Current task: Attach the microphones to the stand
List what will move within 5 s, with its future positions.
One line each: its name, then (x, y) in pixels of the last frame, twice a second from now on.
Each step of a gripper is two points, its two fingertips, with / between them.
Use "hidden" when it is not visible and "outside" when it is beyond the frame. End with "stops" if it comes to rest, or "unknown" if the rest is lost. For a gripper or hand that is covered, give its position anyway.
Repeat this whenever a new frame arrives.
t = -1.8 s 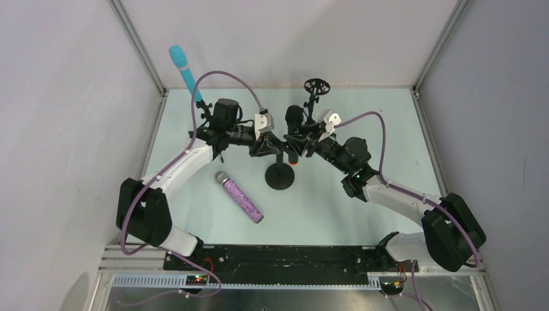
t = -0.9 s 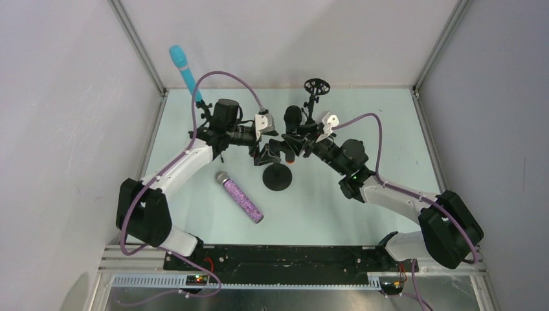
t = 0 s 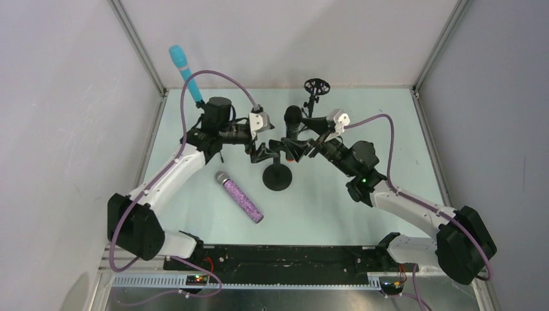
black microphone: (293, 131) (293, 131) (293, 131) (293, 131) (293, 132) (293, 132) (293, 133) (294, 134) (298, 131) (302, 127) (308, 124)
robot's left gripper: (275, 129)/(279, 155) (267, 119)/(274, 147) (253, 136)/(266, 158) (258, 144)/(272, 162) (270, 145)/(279, 163) (276, 143)/(282, 160) (280, 148)/(284, 158) (282, 152)/(283, 156) (284, 157)/(284, 161) (284, 152)/(285, 156) (291, 146)/(292, 152)
robot's right gripper: (282, 137)/(300, 119) (292, 146)/(311, 127) (302, 164)/(320, 147) (309, 175)/(327, 162) (311, 172)/(329, 161) (311, 171)/(328, 162) (311, 172)/(328, 162) (311, 172)/(327, 162) (309, 176)/(325, 165) (307, 180)/(324, 167) (301, 183)/(318, 167)

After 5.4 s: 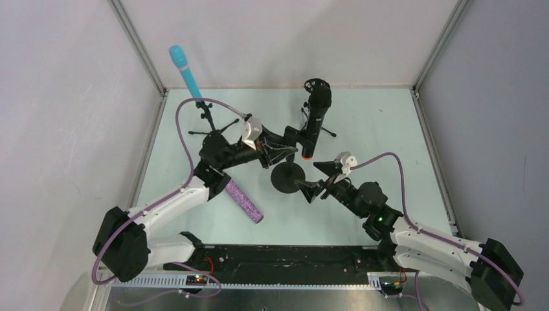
black microphone: (316, 118) (324, 118) (326, 112) (326, 109) (324, 107) (323, 107) (323, 107) (321, 110) (319, 113) (324, 118) (321, 112)
robot's right gripper: (295, 179)/(313, 163) (291, 172)/(306, 158) (289, 168)/(294, 164) (287, 169)/(290, 167) (287, 170)/(290, 167) (287, 174)/(290, 172) (287, 177)/(290, 174) (287, 176)/(289, 173) (290, 176)/(304, 164) (294, 178)/(313, 160) (302, 178)/(322, 162)

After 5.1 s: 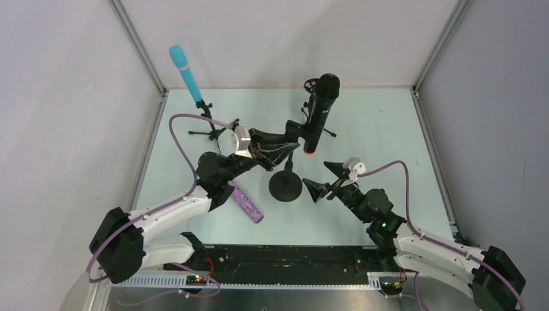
black microphone: (320, 111) (317, 102) (301, 78) (292, 72) (283, 68) (280, 67) (273, 72) (268, 70) stops
black round-base microphone stand: (289, 163) (288, 159) (281, 140) (273, 133) (264, 127) (261, 124) stops
robot's left gripper: (296, 136)/(299, 142) (295, 128)/(298, 133) (283, 107)/(286, 110) (270, 90)/(274, 93) (263, 87)/(267, 90) (263, 92)/(267, 95) (259, 96)/(265, 102) (252, 91)/(268, 108) (246, 104)/(263, 120) (248, 126)/(257, 129) (239, 141)/(247, 142)
robot's right gripper: (304, 177)/(324, 162) (314, 175)/(334, 162) (317, 175)/(339, 163) (319, 176)/(340, 165) (318, 178)/(339, 167) (317, 179)/(338, 168) (317, 180)/(337, 168) (316, 181)/(336, 169) (315, 182)/(335, 170) stops

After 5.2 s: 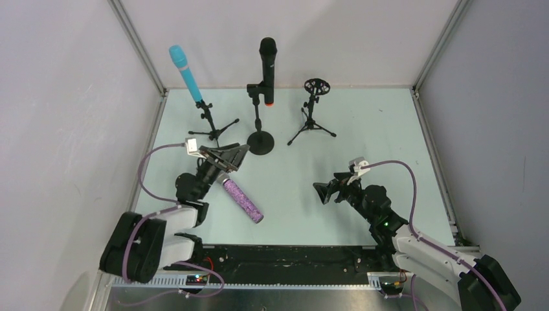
black tripod stand with ring mount: (313, 110) (313, 110) (313, 110) (313, 110) (313, 110) (313, 110) (313, 110) (314, 115) (317, 125) (319, 135) (320, 141)
robot's left gripper: (239, 143)/(248, 144) (238, 143)/(257, 145) (215, 147)/(240, 155) (211, 147)/(235, 160) (214, 155)/(234, 173) (217, 155)/(236, 174) stops
robot's right gripper: (314, 183)/(334, 173) (314, 180)/(334, 172) (316, 156)/(339, 151) (318, 127)/(342, 126) (312, 107)/(334, 111) (301, 101)/(321, 105) (306, 102)/(319, 103) (307, 103)/(315, 103) (313, 115)/(321, 115) (312, 131)/(320, 130) (315, 136)/(323, 135)

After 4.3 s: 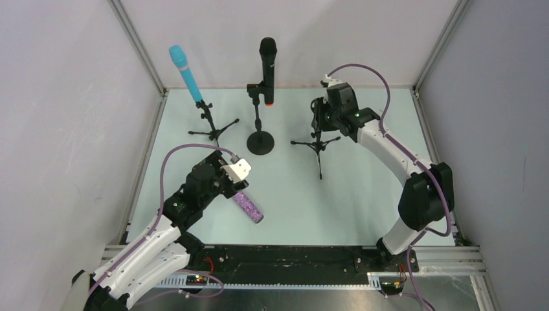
robot's left gripper: (219, 157)/(237, 176) (220, 157)/(237, 176) (220, 156)/(237, 176) (220, 157)/(237, 177) (220, 158)/(236, 178) (211, 160)/(231, 176) (204, 155)/(229, 164) (194, 156)/(219, 153) (186, 157)/(210, 151) stops
robot's right gripper: (313, 125)/(322, 124) (314, 136)/(323, 135) (315, 136)/(324, 135) (315, 140)/(328, 139) (320, 145)/(337, 144) (325, 156)/(344, 153) (304, 170)/(323, 160) (280, 177)/(297, 164) (250, 198)/(265, 184) (235, 215)/(248, 199) (249, 208)/(255, 201)

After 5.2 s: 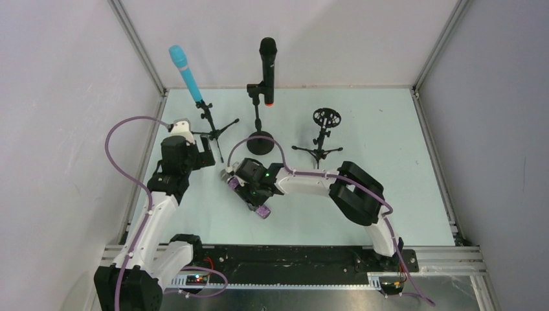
purple glitter microphone: (245, 193) (263, 195) (276, 198) (277, 198) (277, 198) (276, 199) (275, 195) (275, 184) (282, 167) (307, 143) (337, 131)
robot's left gripper: (185, 156)/(210, 152) (187, 156)/(212, 152) (189, 155)/(214, 152) (190, 155)/(215, 153) (191, 155)/(215, 153) (191, 155)/(216, 153) (191, 155)/(216, 153) (192, 155)/(216, 153) (192, 155)/(217, 153) (192, 155)/(217, 153) (205, 152)/(229, 152)
robot's right gripper: (252, 208)/(259, 200) (272, 212)/(279, 205) (277, 218)/(292, 202) (268, 200)/(284, 185) (262, 193)/(278, 179) (268, 199)/(280, 189) (268, 201)/(276, 194) (269, 198)/(277, 191) (270, 169)/(279, 161) (301, 142)/(312, 135) (326, 129)/(337, 124)

